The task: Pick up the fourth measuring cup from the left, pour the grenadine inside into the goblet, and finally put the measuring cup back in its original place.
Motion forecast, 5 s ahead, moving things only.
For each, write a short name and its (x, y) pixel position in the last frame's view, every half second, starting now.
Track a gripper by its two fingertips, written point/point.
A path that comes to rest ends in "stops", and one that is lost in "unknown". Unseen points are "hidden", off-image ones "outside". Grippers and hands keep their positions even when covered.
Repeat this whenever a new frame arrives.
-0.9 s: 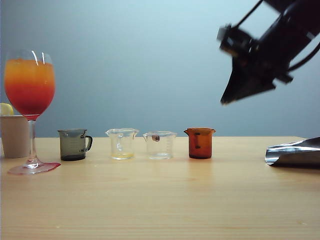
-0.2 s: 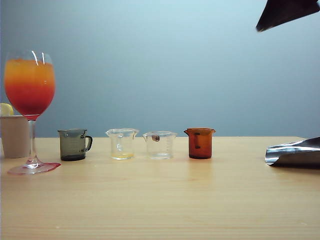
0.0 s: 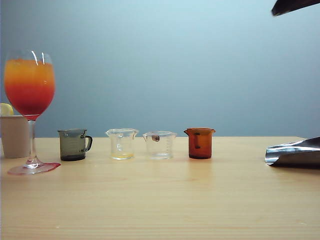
robot's right gripper: (276, 12)/(276, 12) (312, 29)/(313, 29) (309, 55)/(310, 55) (301, 51)/(302, 51) outside outside outside outside stops

